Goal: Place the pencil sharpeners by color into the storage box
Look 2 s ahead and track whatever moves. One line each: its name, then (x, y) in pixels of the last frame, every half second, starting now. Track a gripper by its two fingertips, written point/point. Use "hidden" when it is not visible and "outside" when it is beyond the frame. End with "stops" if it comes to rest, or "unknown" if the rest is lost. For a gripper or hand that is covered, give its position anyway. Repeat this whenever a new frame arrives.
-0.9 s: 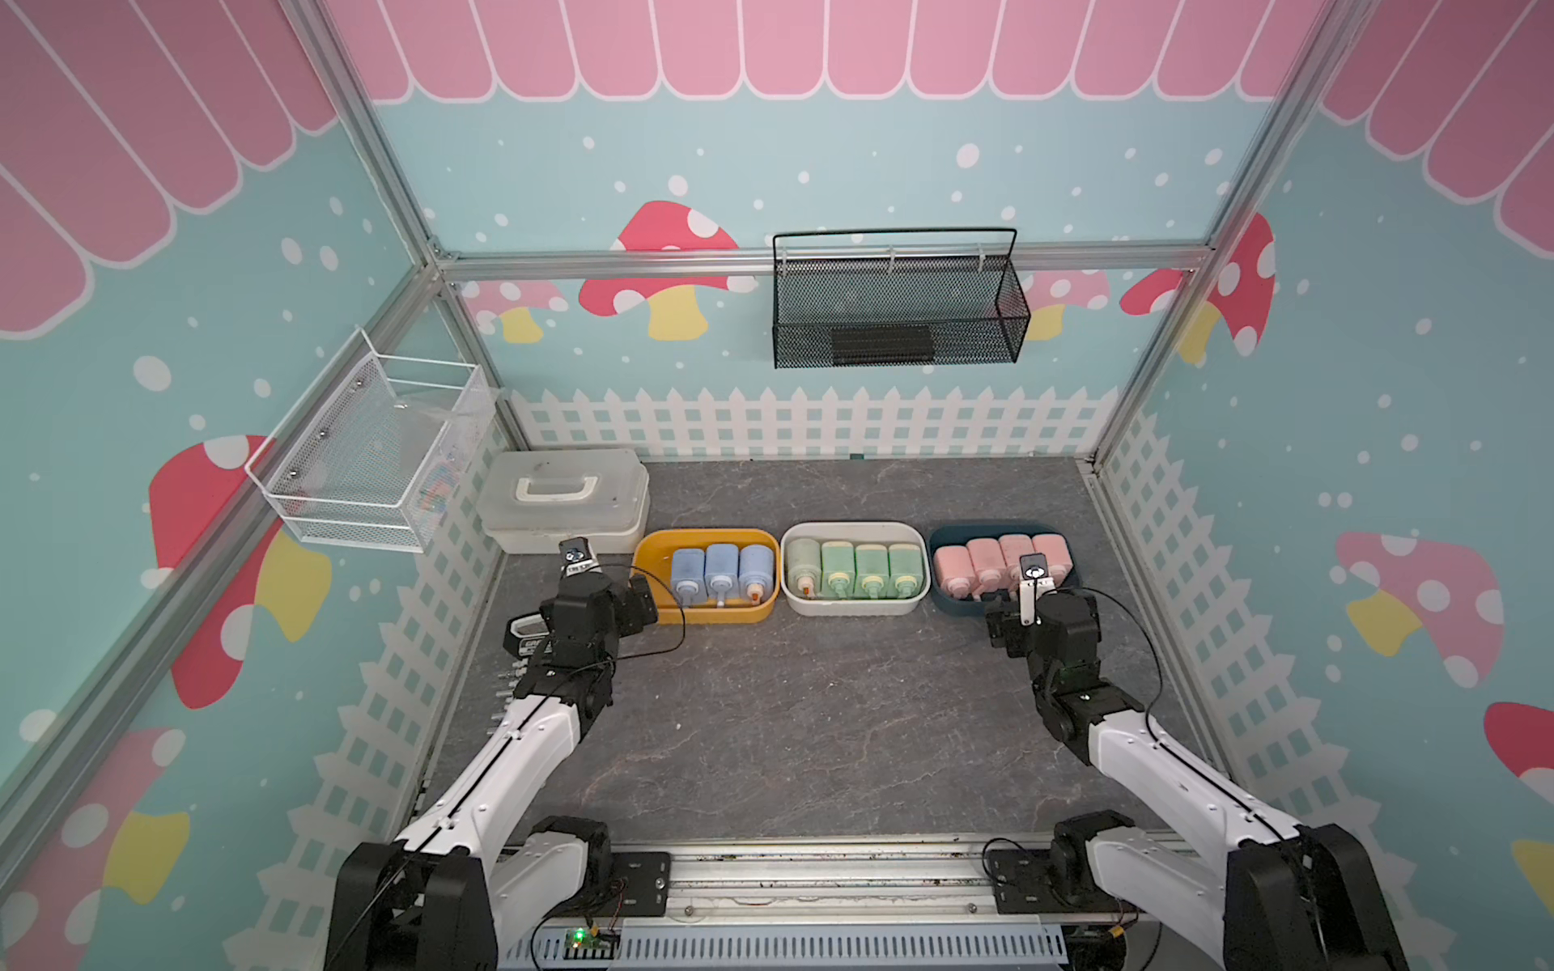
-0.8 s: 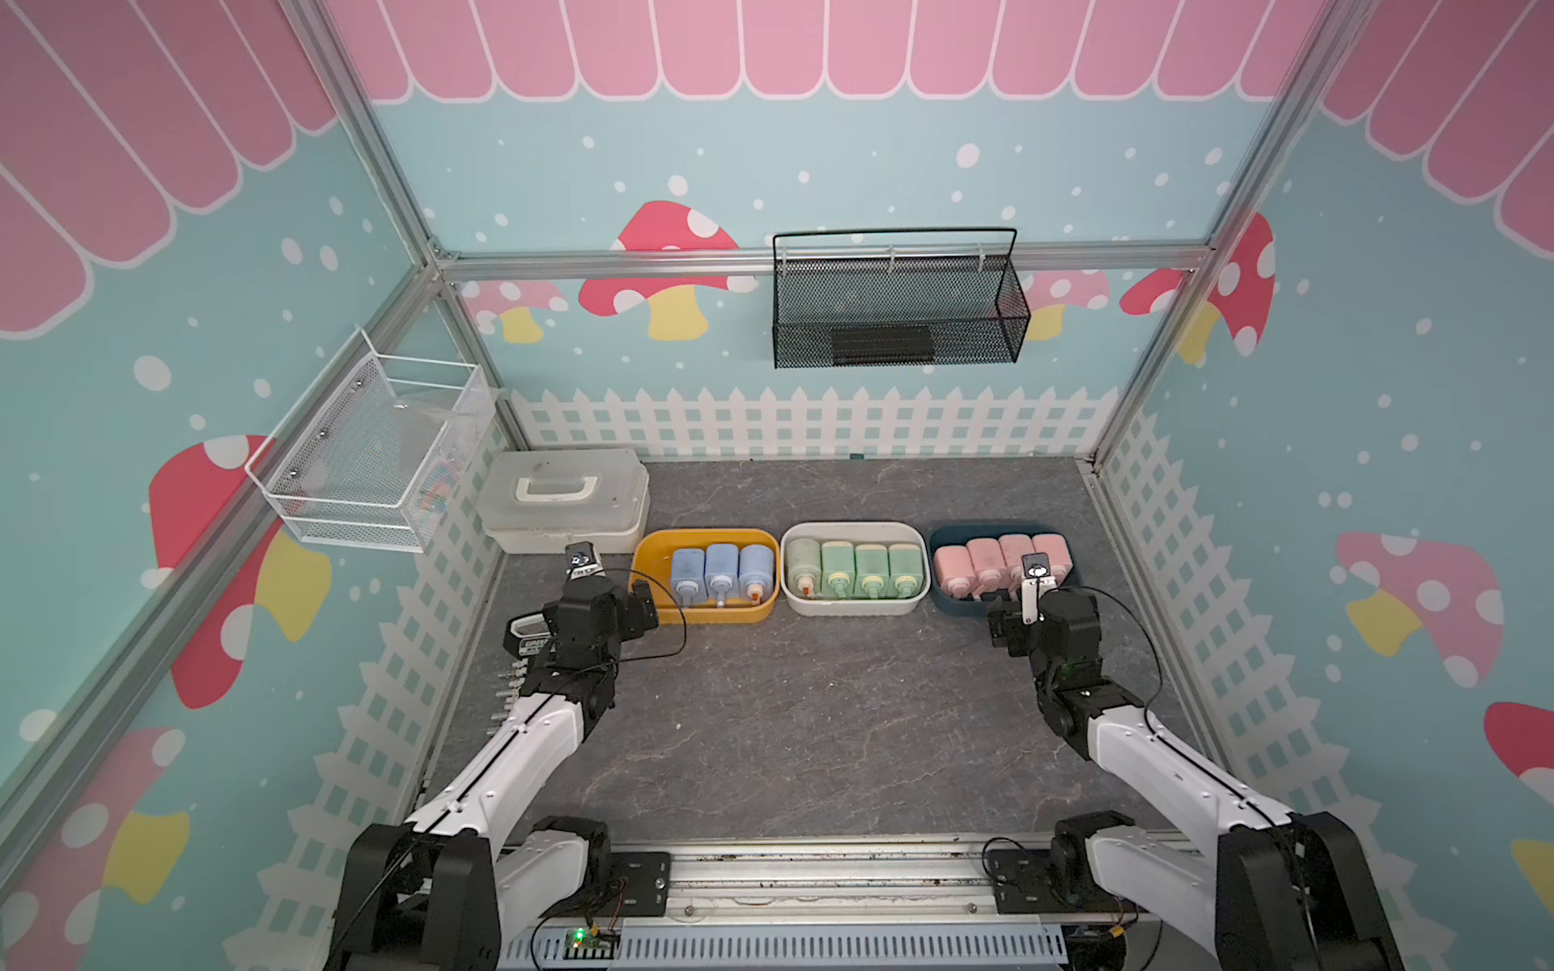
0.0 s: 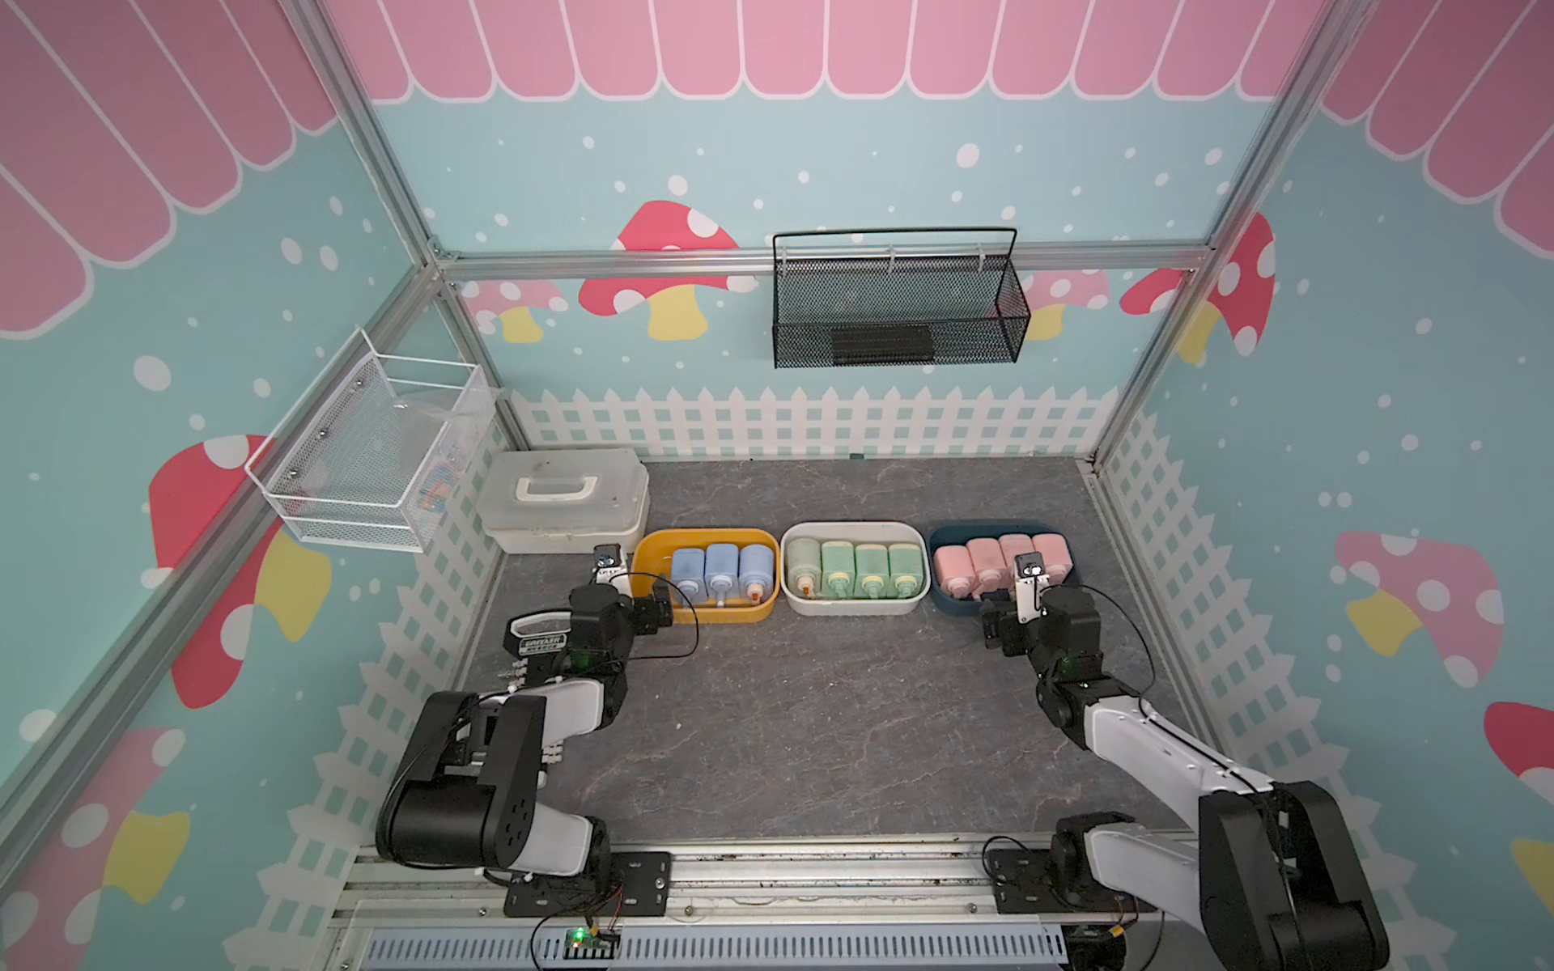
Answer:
robot's left gripper: (606, 582)/(663, 579) (595, 580)/(652, 574) (577, 581)/(635, 566) stops
robot's right gripper: (990, 602)/(1052, 592) (988, 600)/(1050, 589) (970, 586)/(1027, 568) (964, 607)/(1020, 586) (974, 587)/(1031, 572)

